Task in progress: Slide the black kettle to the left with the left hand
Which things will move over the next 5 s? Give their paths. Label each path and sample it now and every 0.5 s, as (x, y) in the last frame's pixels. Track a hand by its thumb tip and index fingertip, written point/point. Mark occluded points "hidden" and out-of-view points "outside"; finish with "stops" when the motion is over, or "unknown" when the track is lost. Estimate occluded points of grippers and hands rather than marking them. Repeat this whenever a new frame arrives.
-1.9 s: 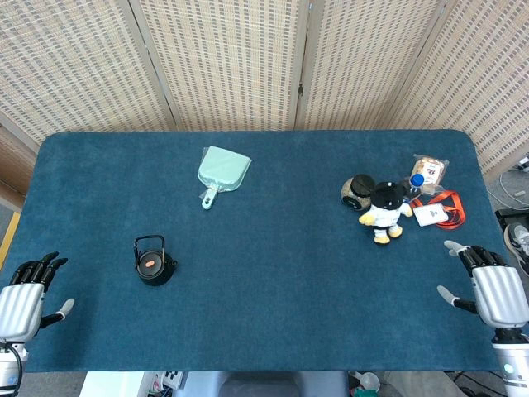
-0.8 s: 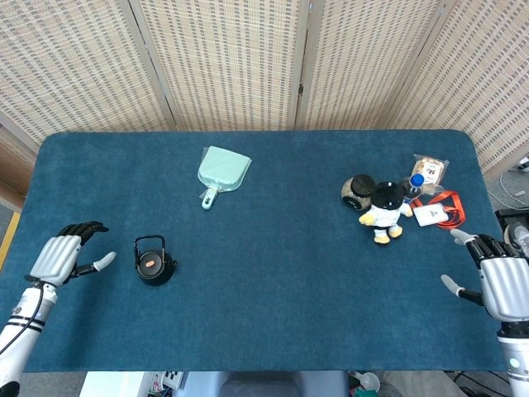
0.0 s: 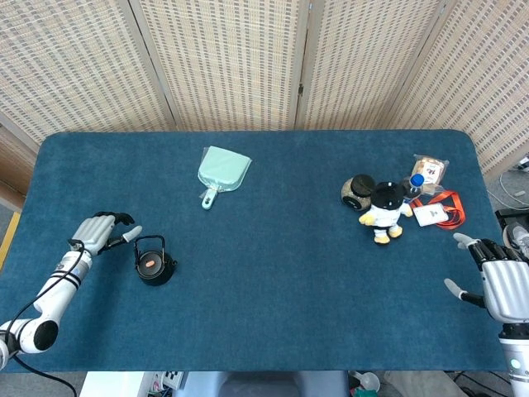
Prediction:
left robot hand: (141, 227)/(134, 222) (154, 234)/(146, 229) (166, 240)/(159, 235) (167, 249)/(160, 240) (169, 258)/(160, 244) (162, 271)/(165, 236) (161, 277)/(171, 230) (166, 277)/(176, 229) (174, 283)/(181, 231) (151, 285)/(160, 232) (145, 282)/(156, 235)
right robot hand: (446, 280)/(454, 235) (447, 280)/(456, 236) (450, 281)/(460, 237) (453, 282)/(463, 238) (454, 284)/(465, 239) (455, 285)/(466, 240) (459, 278)/(474, 234) (463, 272)/(480, 228) (466, 274)/(484, 229) (461, 274)/(477, 230) (462, 275)/(479, 232)

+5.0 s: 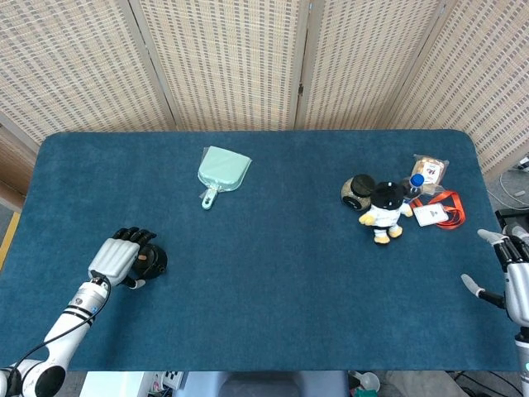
black kettle: (146, 263) (145, 262) (145, 262) (145, 262) (145, 262) (146, 263) (147, 264) (148, 265) (148, 265) (141, 266) (127, 266)
left robot hand: (145, 282)/(156, 235) (135, 289)/(145, 251) (124, 298)/(132, 260) (127, 301)/(133, 265) (129, 305)/(135, 269) (131, 308)/(137, 273) (136, 310)/(140, 275) (143, 308)/(142, 275) (157, 291)/(145, 268) (158, 266)/(140, 259) (136, 253)/(122, 253)

